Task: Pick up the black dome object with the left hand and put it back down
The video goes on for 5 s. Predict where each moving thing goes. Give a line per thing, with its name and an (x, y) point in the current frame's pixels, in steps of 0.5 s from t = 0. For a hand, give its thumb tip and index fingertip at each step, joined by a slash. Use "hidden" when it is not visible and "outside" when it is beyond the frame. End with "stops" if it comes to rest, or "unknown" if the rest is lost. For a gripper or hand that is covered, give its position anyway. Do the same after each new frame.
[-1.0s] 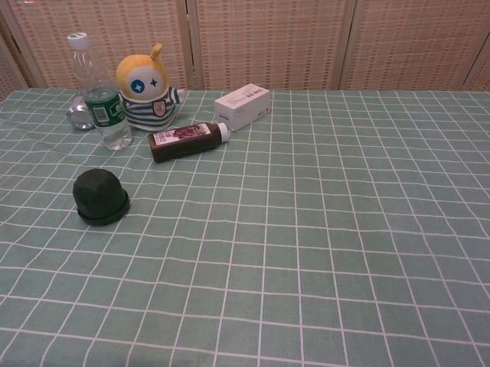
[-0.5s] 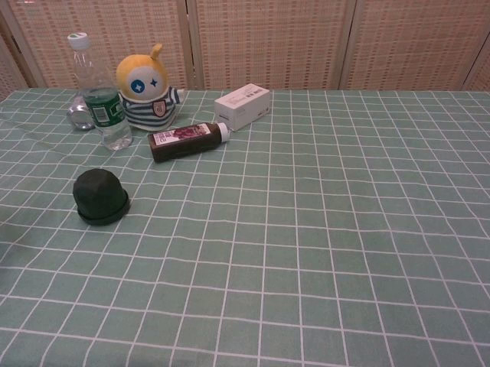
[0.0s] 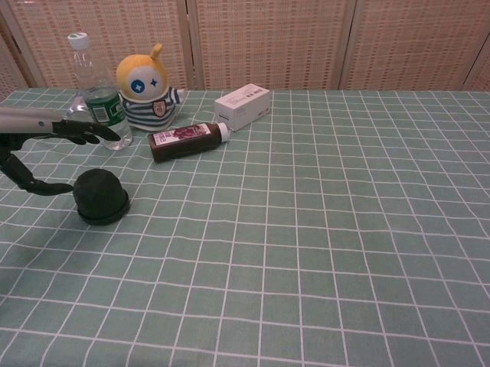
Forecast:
black dome cup: (100, 194) (100, 194) (100, 194) (98, 196) (96, 190) (97, 171) (87, 60) (64, 35) (64, 162) (14, 134) (28, 148)
black round base tray: (103, 206) (103, 206) (103, 206) (101, 209) (102, 203) (109, 183) (116, 61) (95, 33) (83, 175) (20, 139) (41, 155)
left robot hand: (73, 188)/(120, 139) (93, 199)/(138, 162) (91, 210)/(131, 176) (88, 215)/(125, 187) (87, 208)/(122, 183) (93, 188)/(125, 161) (88, 57)/(106, 34) (53, 28)/(77, 4) (57, 183)/(99, 148) (0, 150)/(44, 117) (21, 171)/(58, 129)

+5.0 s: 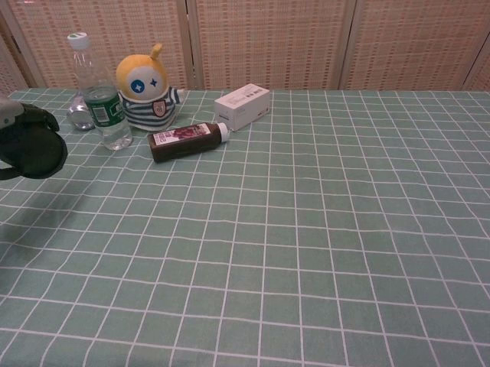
black dome cup: (28, 148) (70, 184) (90, 209) (93, 209) (93, 211) (93, 212) (91, 213) (89, 213) (90, 212) (90, 212) (93, 196)
black round base tray: (41, 155) (85, 195) (98, 219) (100, 220) (100, 221) (100, 222) (99, 223) (95, 224) (94, 223) (94, 223) (99, 222)
left robot hand: (21, 171)/(58, 129) (65, 203)/(99, 170) (81, 230)/(119, 196) (86, 232)/(132, 180) (83, 234)/(132, 183) (80, 233)/(132, 182) (77, 235)/(130, 185) (76, 233)/(128, 182) (69, 224)/(121, 170) (69, 224)/(103, 190) (71, 206)/(106, 171)

